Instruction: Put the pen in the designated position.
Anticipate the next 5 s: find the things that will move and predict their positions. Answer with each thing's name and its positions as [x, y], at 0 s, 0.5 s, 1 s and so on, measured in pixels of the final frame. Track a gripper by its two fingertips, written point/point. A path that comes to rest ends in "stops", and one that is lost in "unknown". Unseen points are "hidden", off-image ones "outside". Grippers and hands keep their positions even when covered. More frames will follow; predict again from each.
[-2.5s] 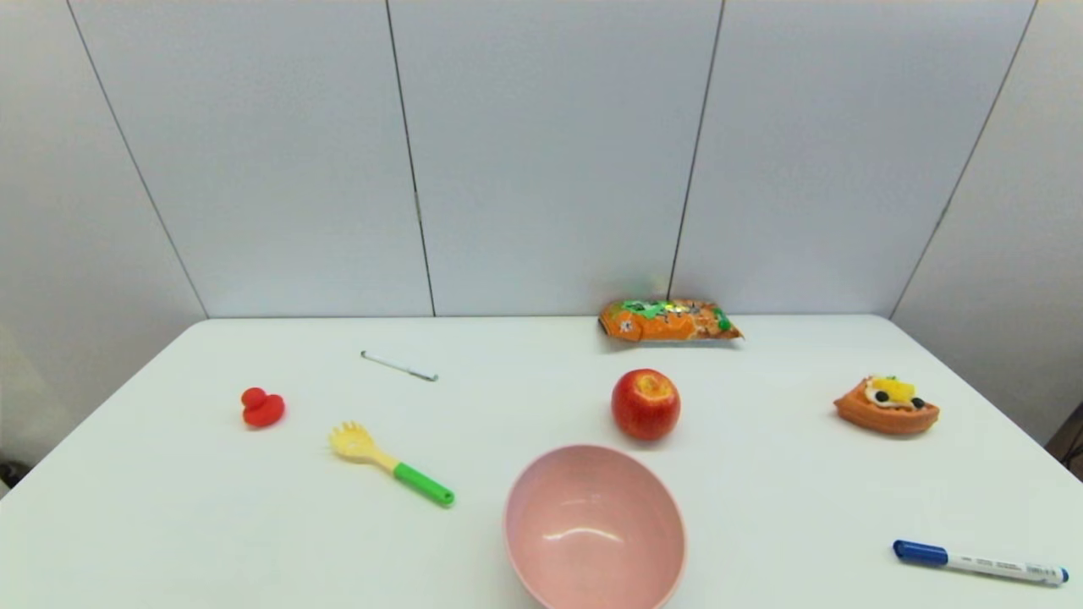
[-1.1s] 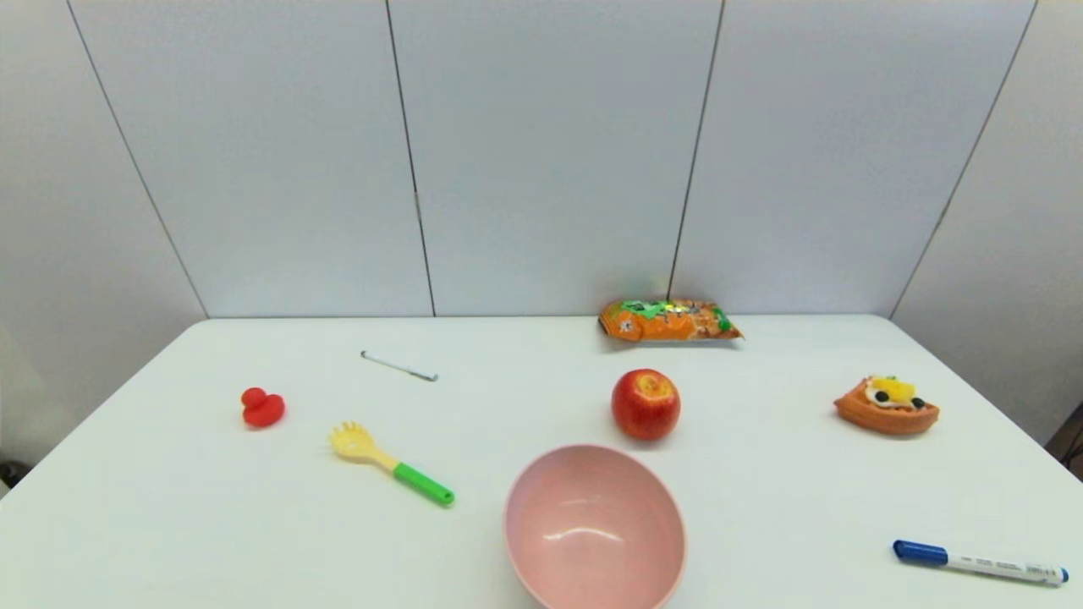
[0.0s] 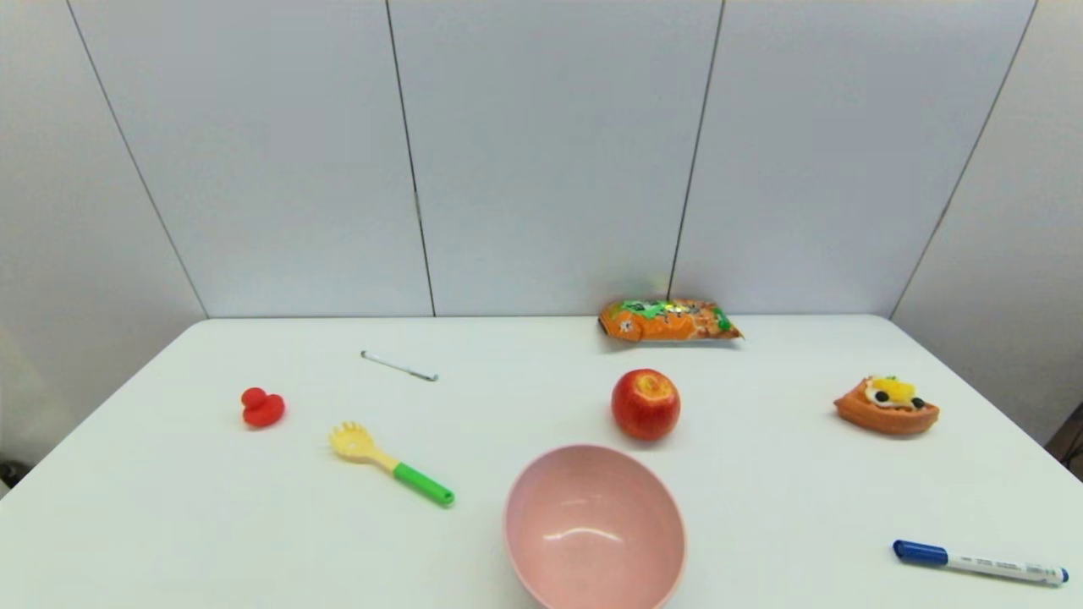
black gripper: outside outside outside outside outside outside outside outside [305, 115]/[326, 219] [358, 190]/[360, 280] [384, 222]/[386, 297]

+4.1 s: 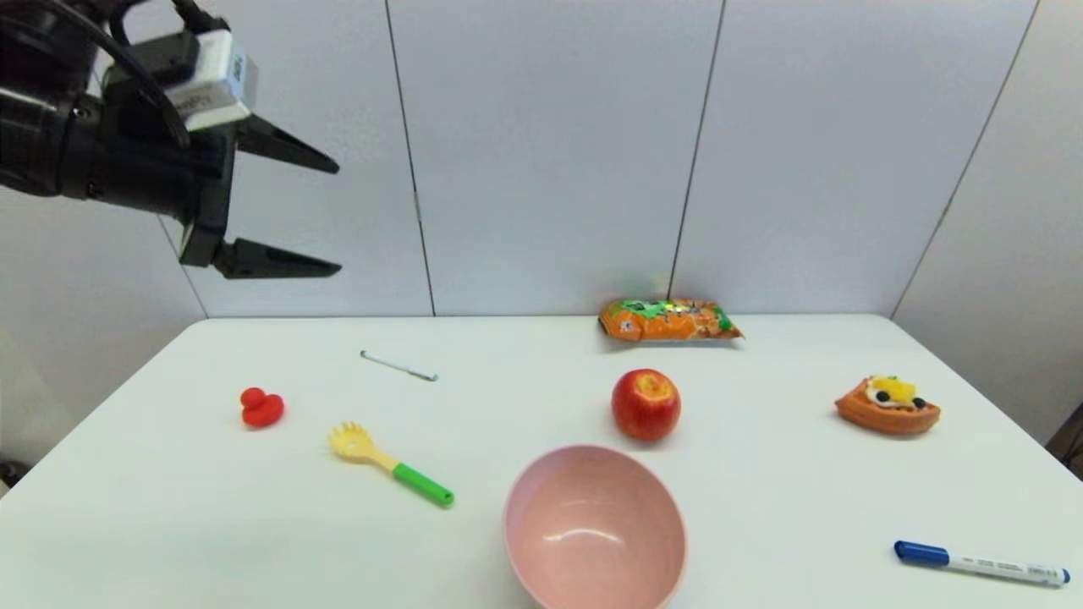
black gripper: [338, 167]/[342, 267] [365, 199]/[367, 284] [391, 230]/[393, 302] [404, 267]/[405, 330] [412, 304]/[412, 361] [417, 322]/[416, 373] [417, 334]/[417, 382] [410, 342]/[411, 390] [396, 341]/[400, 388] [388, 344]/[393, 389] [389, 349]/[394, 395]

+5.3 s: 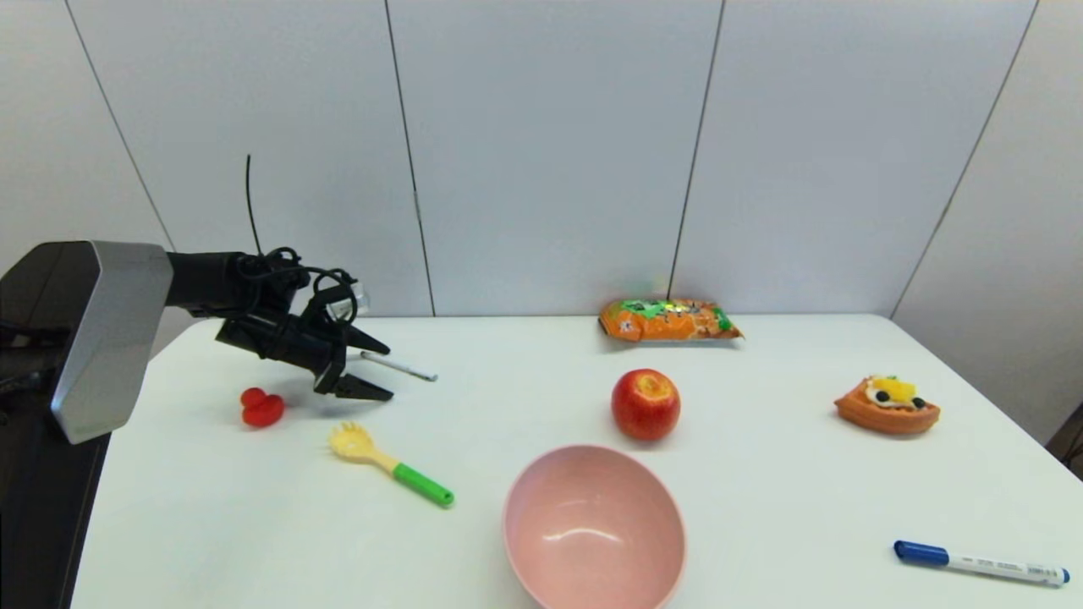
thin white pen: [399, 365] [399, 365] [399, 365] [398, 367] [393, 367] [389, 359] [361, 326] [264, 287] [137, 272] [88, 289] [95, 365]
black gripper: [389, 350]/[394, 396] [392, 350]/[396, 394] [396, 353]/[399, 388] [399, 356]/[402, 379] [396, 362]/[394, 370] [392, 352]/[391, 361] [367, 318]/[365, 328] [270, 280]/[271, 291] [142, 265]/[145, 276] [88, 280]/[90, 296] [98, 355]/[95, 372]

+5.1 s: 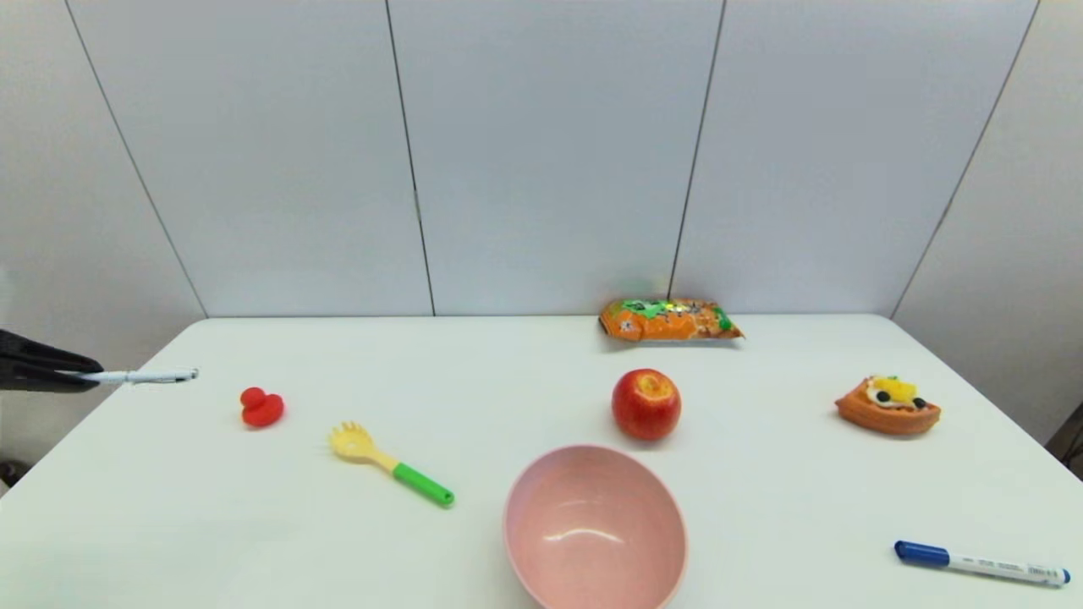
thin white pen: [98, 377] [165, 438] [205, 470] [212, 477] [227, 472] stops
black gripper: [102, 367]/[98, 384] [171, 427]/[165, 441] [212, 462]/[205, 475] [221, 468]/[216, 482] [233, 462]/[230, 475] [237, 457]/[227, 485] [236, 445]/[222, 488] [204, 382]/[199, 445] [173, 320]/[176, 403] outside outside

